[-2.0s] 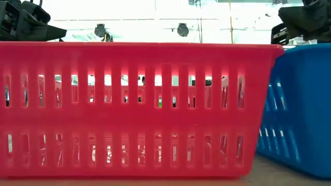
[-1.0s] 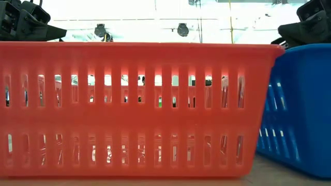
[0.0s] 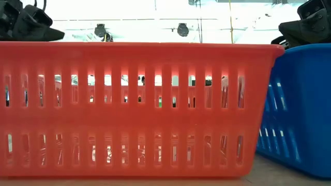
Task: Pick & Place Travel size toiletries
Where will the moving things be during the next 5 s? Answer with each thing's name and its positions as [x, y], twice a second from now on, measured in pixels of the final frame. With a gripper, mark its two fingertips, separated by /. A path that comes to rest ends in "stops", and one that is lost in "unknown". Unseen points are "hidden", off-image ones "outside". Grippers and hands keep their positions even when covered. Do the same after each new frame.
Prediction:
left gripper: [64, 35]/[61, 45] [73, 39]/[68, 49] [74, 53]/[68, 60] [83, 86]/[79, 86] [79, 118]/[83, 113] [78, 134]/[86, 129] [78, 145]/[90, 138] [80, 144]/[90, 139] [84, 144]/[89, 139] [87, 141]/[92, 137] [104, 125]/[108, 122]

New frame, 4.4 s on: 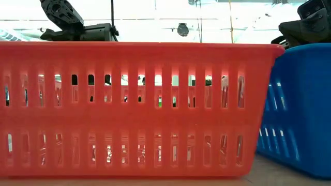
left gripper: [84, 144]/[89, 139] [101, 128]/[104, 125] [118, 113]/[120, 110] [133, 98]/[134, 96] [143, 85]/[142, 84] [150, 85]/[148, 84] [152, 128]/[149, 124] [149, 141]/[146, 136] [138, 117]/[135, 114] [127, 93]/[124, 92] [113, 74]/[111, 76]

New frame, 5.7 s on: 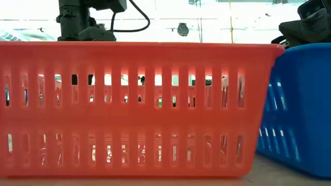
left gripper: [86, 98]/[87, 99] [85, 97]/[87, 98] [83, 123]/[88, 120] [84, 144]/[91, 138] [87, 152]/[93, 147] [88, 150]/[92, 147] [114, 97]/[113, 95] [146, 70]/[142, 71] [144, 132]/[140, 128] [145, 146]/[140, 141] [144, 146]/[141, 142]

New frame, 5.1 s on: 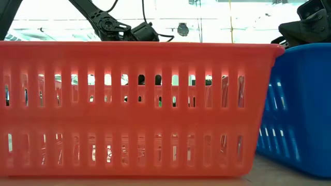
left gripper: [144, 146]/[141, 143] [155, 96]/[151, 94] [149, 62]/[145, 64] [133, 59]/[130, 61] [137, 64]/[129, 68] [140, 103]/[130, 102] [136, 144]/[125, 136] [136, 148]/[126, 141] [136, 151]/[128, 145] stops

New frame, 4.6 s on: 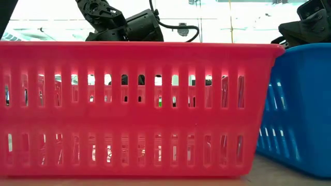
white and purple toothpaste tube: hidden hidden hidden hidden hidden [152, 9] hidden [155, 43] [144, 55] [134, 68] [150, 107]
left gripper: [134, 152]/[129, 148] [134, 149]/[128, 145] [135, 119]/[130, 117] [138, 83]/[132, 83] [141, 49]/[132, 57] [146, 17]/[129, 35] [129, 0]/[105, 19] [159, 49]/[137, 61] [154, 58]/[132, 70] [148, 68]/[126, 78] [147, 74]/[122, 81]

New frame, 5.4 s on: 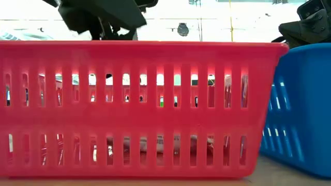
white and purple toothpaste tube: hidden hidden hidden hidden hidden hidden hidden hidden [123, 83] [136, 29] hidden
left gripper: [144, 23]/[129, 58] [111, 47]/[118, 53] [102, 80]/[111, 82] [96, 122]/[106, 115] [96, 145]/[106, 135] [94, 152]/[101, 145] [95, 152]/[100, 148] [102, 134]/[103, 132] [121, 90]/[108, 92] [143, 35]/[120, 52] [145, 5]/[118, 23]

